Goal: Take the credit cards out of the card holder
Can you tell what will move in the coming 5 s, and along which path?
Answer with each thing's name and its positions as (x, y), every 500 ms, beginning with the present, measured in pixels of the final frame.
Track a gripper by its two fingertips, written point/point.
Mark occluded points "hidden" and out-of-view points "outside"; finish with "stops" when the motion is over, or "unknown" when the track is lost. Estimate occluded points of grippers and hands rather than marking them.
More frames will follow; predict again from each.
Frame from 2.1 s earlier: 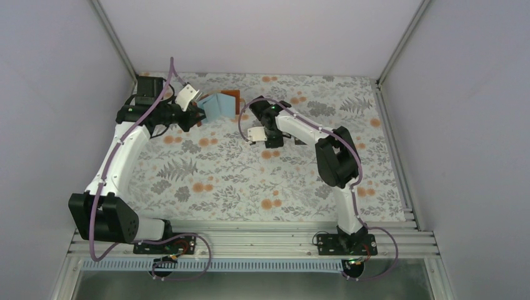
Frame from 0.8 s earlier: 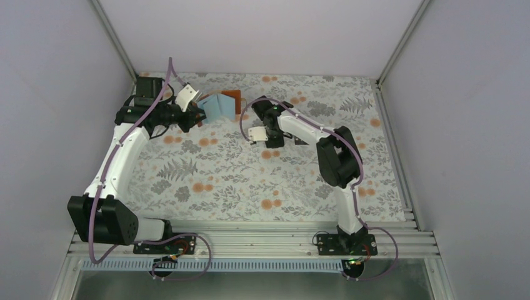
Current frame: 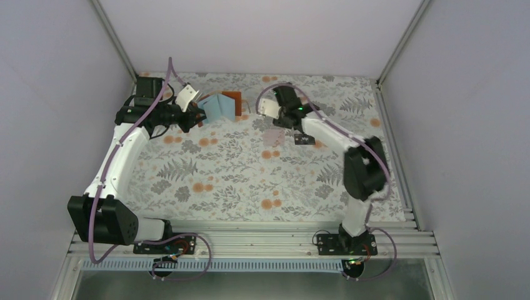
brown card holder with blue sleeves: (220, 107) (221, 107) (221, 107) (221, 106) (222, 107) (223, 109) (222, 109) (226, 107) (233, 105) (235, 105) (237, 109)
teal card: hidden hidden hidden (213, 109) (217, 111) (214, 114) hidden hidden hidden (227, 108) (232, 112)
robot's left gripper: (207, 112)/(208, 114) (207, 112)/(209, 113) (210, 112)/(211, 114) (211, 114)/(212, 116) (214, 115)/(215, 117) (215, 118)/(216, 120) (199, 112)/(201, 113) (219, 114)/(221, 116) (224, 111)/(225, 112) (225, 111)/(226, 112) (228, 116)/(229, 117)
robot's right gripper: (279, 117)/(282, 104) (238, 102)/(250, 82) (214, 131)/(227, 115) (215, 119)/(226, 109) (235, 109)/(236, 109) (241, 113)/(245, 108) (245, 108)/(250, 104) (226, 113)/(228, 112) (216, 128)/(218, 126) (228, 115)/(230, 114) (244, 106)/(247, 104)

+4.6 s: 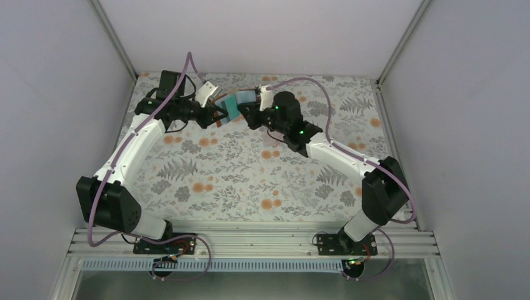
brown card holder with blue sleeves: (236, 105) (237, 111) (240, 115) (243, 118) (244, 119) (246, 120) (247, 120) (243, 117) (232, 109) (221, 101) (222, 102)
teal card: (229, 108) (233, 114) (235, 119) (237, 123) (240, 124) (242, 124) (245, 124) (249, 123) hidden hidden hidden
robot's left gripper: (225, 112)/(227, 114) (228, 118)/(229, 119) (230, 126)/(231, 128) (233, 127)/(234, 131) (234, 128)/(234, 132) (235, 129)/(235, 131) (236, 129)/(236, 131) (234, 129)/(235, 131) (228, 124)/(229, 126) (209, 110)/(210, 111) (210, 110)/(211, 111)
robot's right gripper: (238, 106)/(241, 105) (241, 111)/(243, 109) (241, 123)/(241, 122) (244, 123)/(244, 122) (249, 122)/(249, 121) (252, 123)/(252, 122) (254, 124)/(255, 123) (260, 121)/(260, 120) (288, 103)/(289, 102) (274, 137)/(274, 136) (277, 172)/(277, 171)

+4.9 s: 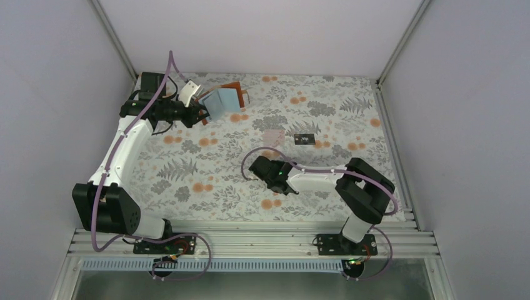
brown card holder with blue sleeves: (222, 102) (222, 104) (223, 117) (225, 120) (225, 114) (226, 115) (230, 116) (231, 117) (228, 112) stops
robot's left gripper: (210, 110)/(211, 111) (210, 110)/(211, 112) (212, 112)/(213, 113) (215, 114)/(216, 115) (216, 107)/(217, 109) (217, 110)/(217, 112) (221, 112)/(221, 114) (224, 112)/(224, 114) (226, 112)/(226, 114) (214, 102)/(214, 103) (215, 104)/(215, 106)
robot's right gripper: (277, 170)/(277, 169) (274, 175)/(274, 171) (260, 162)/(264, 150) (228, 124)/(238, 115) (230, 119)/(234, 115) (228, 117)/(230, 114) (233, 119)/(234, 117) (233, 123)/(235, 117) (241, 116)/(244, 111) (244, 108)/(262, 95) (241, 114)/(241, 113)

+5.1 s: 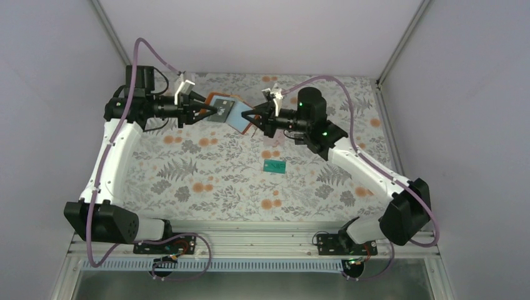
brown card holder with blue sleeves: (230, 113) (241, 115) (242, 105) (235, 105) (231, 107) (234, 107) (228, 102) (231, 103) (235, 104) (236, 110) (237, 113)
black VIP card: (220, 109) (234, 117) hidden hidden hidden (228, 106) (219, 102) (222, 103) (227, 107) (228, 114) (231, 117)
robot's left gripper: (215, 105)/(216, 110) (222, 113)/(225, 128) (222, 108)/(230, 130) (226, 105)/(237, 127) (221, 105)/(231, 116) (226, 112)/(227, 114) (211, 107)/(213, 108) (216, 109)/(217, 110) (226, 112)/(226, 114) (227, 121)/(227, 123) (229, 123)/(228, 128)
robot's right gripper: (243, 113)/(243, 112) (253, 113)/(254, 111) (256, 103)/(257, 102) (237, 102)/(238, 102) (228, 107)/(230, 106) (241, 104)/(242, 103) (270, 92)/(276, 89) (218, 120)/(220, 116) (239, 115)/(242, 111) (239, 119)/(239, 118) (244, 119)/(244, 119)

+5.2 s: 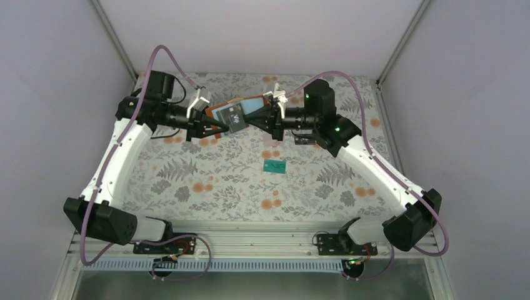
brown card holder with blue sleeves: (238, 114) (238, 114) (228, 104) (221, 101) (222, 101) (223, 102) (224, 102) (225, 102) (228, 107) (229, 114) (230, 117)
black VIP card: (233, 118) (245, 114) (276, 101) hidden hidden (306, 128) (306, 128) (306, 128) hidden hidden (306, 128)
black VIP card: hidden (229, 119) (219, 109) (212, 104) (213, 104) (215, 104) (215, 103) (217, 105) (220, 112) (224, 118) (229, 121)
robot's left gripper: (229, 124)/(228, 128) (228, 123)/(228, 125) (221, 116)/(221, 118) (208, 107)/(210, 108) (209, 108)/(211, 110) (212, 110)/(213, 111) (213, 110)/(214, 111) (214, 110)/(215, 112) (219, 117)/(220, 119) stops
robot's right gripper: (246, 119)/(246, 118) (258, 114)/(259, 113) (288, 98)/(288, 97) (303, 136)/(303, 135) (307, 137)/(307, 136) (311, 123)/(318, 99) (254, 121)/(266, 84) (216, 114)/(219, 109) (227, 105)/(229, 101) (230, 114)/(230, 113) (237, 115)/(237, 114)

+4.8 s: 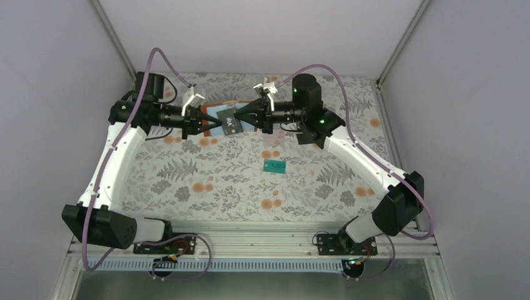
brown card holder with blue sleeves: (230, 118) (230, 117) (230, 117) (229, 118) (230, 116) (229, 112) (226, 109) (227, 110) (227, 112) (227, 127) (226, 150)
black VIP card: (229, 121) (229, 121) (229, 121) (228, 121) (262, 105) (290, 113) (309, 144) (309, 140) stops
robot's left gripper: (220, 120)/(221, 123) (221, 121)/(221, 123) (220, 122)/(220, 123) (219, 122)/(219, 123) (220, 122)/(220, 123) (213, 111)/(214, 113) (212, 111)/(213, 112) (213, 112)/(214, 113) (214, 113)/(215, 114) (214, 131)/(215, 132) (197, 137)/(214, 137)
robot's right gripper: (236, 115)/(236, 114) (239, 116)/(239, 113) (239, 119)/(239, 116) (234, 123)/(234, 122) (258, 113)/(258, 112) (302, 114)/(302, 113) (309, 148)/(310, 147) (314, 146)/(315, 140) (315, 130)/(316, 119) (296, 75)/(319, 54) (322, 89)/(345, 86)

